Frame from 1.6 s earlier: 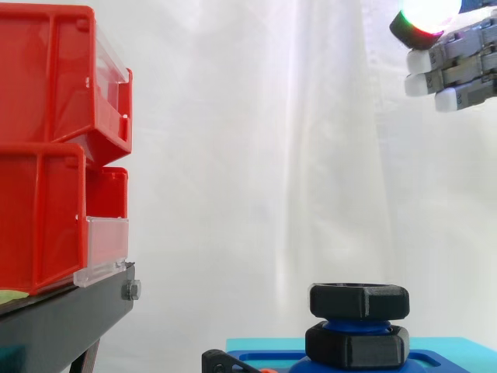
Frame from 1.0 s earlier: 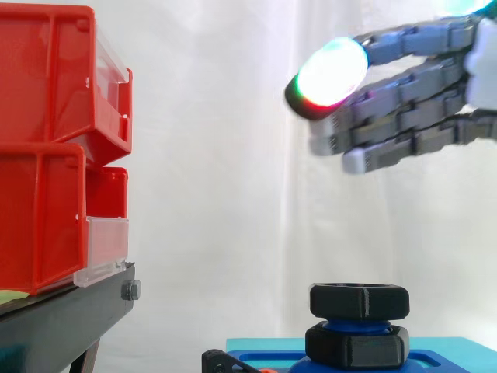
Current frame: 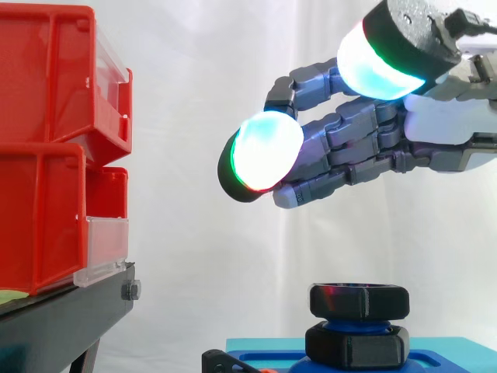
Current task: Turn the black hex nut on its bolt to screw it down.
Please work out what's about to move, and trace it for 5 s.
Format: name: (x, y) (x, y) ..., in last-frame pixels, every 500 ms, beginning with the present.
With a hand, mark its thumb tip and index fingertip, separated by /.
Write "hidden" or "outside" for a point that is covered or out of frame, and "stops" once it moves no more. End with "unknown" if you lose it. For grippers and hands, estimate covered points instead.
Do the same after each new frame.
robot hand with glowing fingertips: (363, 68)/(255, 176) (358, 136)/(261, 239) (353, 204)/(268, 301) (359, 207)/(274, 303) (366, 210)/(280, 305) (366, 185)/(279, 275) (362, 140)/(272, 226) (364, 132)/(267, 220) (374, 177)/(262, 281) (379, 215)/(274, 310) (382, 239)/(282, 323)

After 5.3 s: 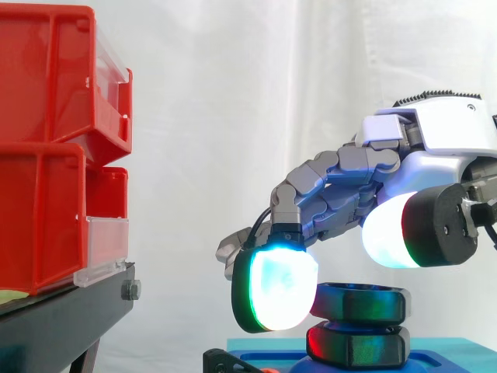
robot hand with glowing fingertips: (382, 238)/(281, 317) (380, 213)/(276, 289) (378, 188)/(272, 262) (379, 186)/(268, 261) (407, 249)/(287, 336) (398, 251)/(289, 332) (391, 251)/(281, 317) (390, 227)/(287, 288) (388, 198)/(273, 270) (389, 212)/(279, 284) (390, 225)/(286, 297)

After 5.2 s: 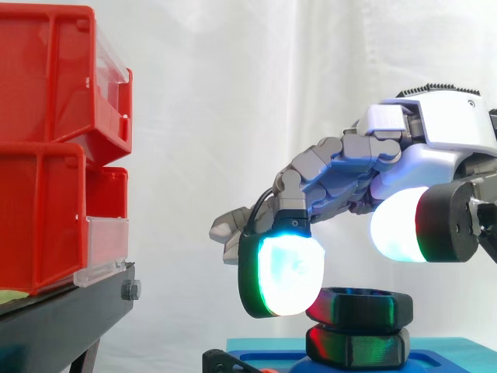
robot hand with glowing fingertips: (390, 231)/(288, 303) (402, 247)/(292, 305) (401, 231)/(303, 289) (396, 195)/(291, 254) (399, 191)/(276, 257) (416, 213)/(258, 282) (418, 224)/(273, 291) (419, 234)/(289, 300) (423, 249)/(301, 313) (431, 269)/(307, 331) (426, 270)/(299, 327)

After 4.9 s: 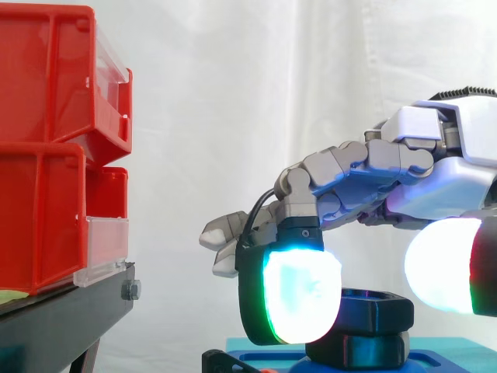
robot hand with glowing fingertips: (427, 272)/(301, 329) (413, 296)/(286, 342) (397, 334)/(273, 370) (394, 318)/(272, 366) (392, 315)/(276, 366) (390, 308)/(274, 363) (384, 286)/(268, 354) (388, 285)/(279, 359) (381, 282)/(278, 353) (373, 280)/(276, 347) (369, 263)/(270, 324)

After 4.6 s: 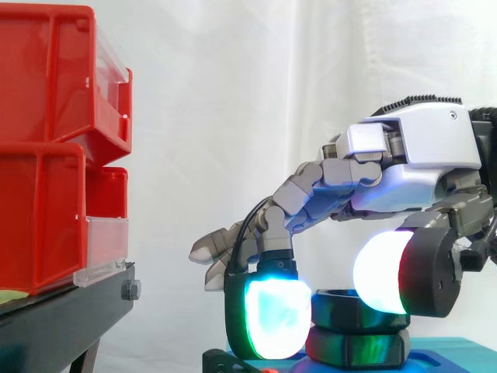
robot hand with glowing fingertips: (371, 279)/(276, 346) (368, 259)/(269, 319) (365, 239)/(262, 292) (370, 214)/(250, 279) (406, 283)/(280, 362) (403, 286)/(283, 363) (409, 291)/(287, 364) (410, 298)/(299, 367) (402, 277)/(292, 346) (400, 269)/(289, 337) (395, 251)/(283, 315)

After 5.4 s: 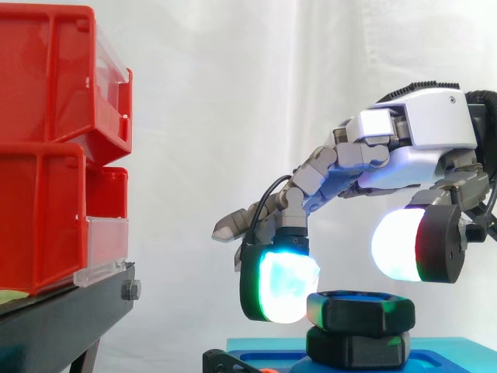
robot hand with glowing fingertips: (389, 250)/(285, 312) (384, 222)/(281, 284) (369, 167)/(257, 237) (373, 237)/(251, 303) (393, 253)/(271, 324) (417, 275)/(296, 345) (409, 262)/(293, 327) (401, 234)/(288, 293) (393, 206)/(283, 259) (423, 164)/(305, 218) (476, 126)/(342, 186)

